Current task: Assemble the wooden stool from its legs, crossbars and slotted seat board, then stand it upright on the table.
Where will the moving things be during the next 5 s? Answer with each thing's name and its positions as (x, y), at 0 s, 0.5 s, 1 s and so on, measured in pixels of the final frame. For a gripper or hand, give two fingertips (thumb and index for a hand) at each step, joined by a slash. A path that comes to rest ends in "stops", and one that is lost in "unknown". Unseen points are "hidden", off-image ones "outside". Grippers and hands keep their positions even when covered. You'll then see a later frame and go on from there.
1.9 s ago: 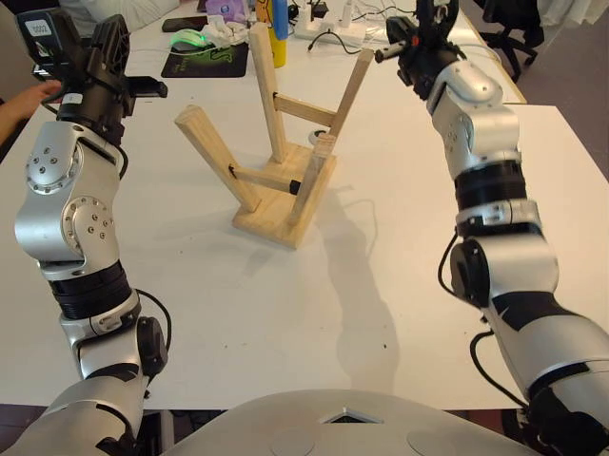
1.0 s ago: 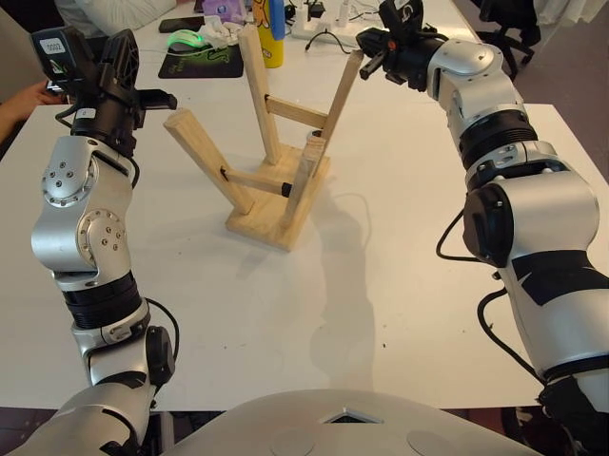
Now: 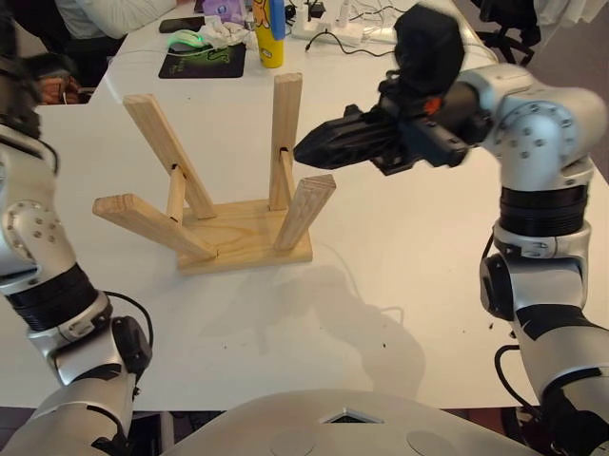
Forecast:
wooden stool: (229, 191) (229, 191) (229, 191) (229, 191) (229, 191) (229, 191) (231, 190) (241, 179) (260, 153) (261, 158) (263, 163)
left gripper: (0, 8)/(4, 8) (1, 12)/(5, 12) (3, 14)/(8, 15) (12, 23)/(17, 23) (53, 114)/(57, 115) (167, 276)/(169, 279) (181, 268)/(182, 271) (183, 254)/(185, 257) (184, 214)/(185, 218) (188, 220)/(189, 224) (192, 226)/(194, 229)
right gripper: (294, 156)/(294, 150) outside outside (265, 61)/(266, 57) (372, 55)/(374, 52) (354, 251)/(355, 248) (325, 254)/(325, 251) (323, 245)/(323, 241) (340, 214)/(341, 210) stops
human hand on the left: outside outside outside outside (69, 81)/(78, 85) (53, 79)/(63, 84) (18, 47)/(29, 55) (2, 27)/(8, 37) (2, 25)/(9, 35) outside outside
human hand on the right: (63, 84)/(74, 89) (61, 87)/(72, 92) (60, 90)/(70, 94) (65, 88)/(75, 93) (72, 83)/(75, 96) (54, 83)/(60, 94) (16, 63)/(29, 80) (25, 95)/(35, 112) (15, 102)/(26, 114) (10, 77)/(19, 89) (5, 53)/(11, 64)

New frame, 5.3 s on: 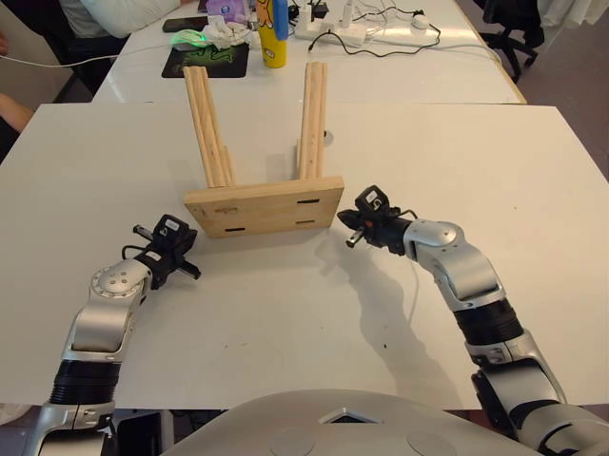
wooden stool: (264, 166) (257, 163) (251, 159) (247, 157) (256, 158) (265, 159) (281, 162) (296, 162) (296, 162) (296, 162) (290, 141)
left gripper: (195, 230)/(197, 233) (204, 212)/(206, 215) (213, 193)/(215, 197) (219, 180)/(221, 183) (209, 184)/(212, 188) (200, 189)/(203, 192) (207, 198)/(210, 202) (224, 210)/(226, 214) (222, 223)/(223, 226) (230, 223)/(231, 227) (222, 196)/(223, 200)
right gripper: (338, 217)/(339, 213) (330, 207)/(331, 204) (323, 198)/(324, 194) (318, 192)/(319, 188) (324, 198)/(325, 195) (330, 204)/(331, 201) (341, 211)/(342, 208) (358, 224)/(359, 220) (356, 228)/(357, 225) (355, 228)/(356, 225) (365, 188)/(366, 184)

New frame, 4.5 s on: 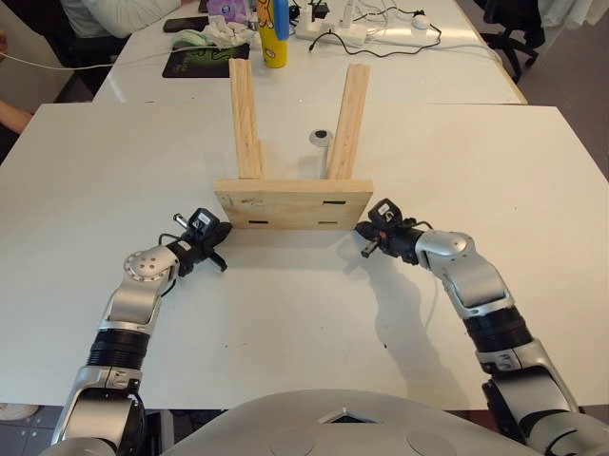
wooden stool: (296, 162) (290, 141) (285, 120) stops
left gripper: (230, 223)/(231, 227) (222, 196)/(223, 200) (213, 170)/(215, 174) (196, 112)/(198, 116) (200, 122)/(202, 126) (158, 120)/(163, 121) (163, 152)/(167, 152) (170, 171)/(173, 171) (183, 185)/(186, 185) (186, 182)/(190, 182) (186, 175)/(190, 175)
right gripper: (355, 228)/(356, 225) (365, 188)/(366, 184) (375, 148)/(376, 143) (386, 115)/(387, 111) (378, 117)/(380, 112) (438, 78)/(442, 75) (432, 123)/(436, 122) (427, 155)/(431, 154) (429, 164)/(433, 162) stops
human hand on the left: outside outside (3, 36)/(14, 46) (4, 38)/(16, 47) (9, 45)/(19, 51) (13, 44)/(24, 51) (16, 50)/(29, 57) (33, 64)/(49, 70) (60, 73)/(72, 79) (63, 77)/(75, 82) (59, 80)/(71, 84)
human hand on the right: (2, 35)/(6, 46) (3, 42)/(10, 53) (4, 49)/(15, 60) (13, 57)/(20, 75) (19, 57)/(22, 72) (11, 55)/(24, 67) (26, 63)/(25, 78) (57, 70)/(68, 86) (71, 80)/(89, 93) (72, 85)/(87, 97) (70, 90)/(82, 99)

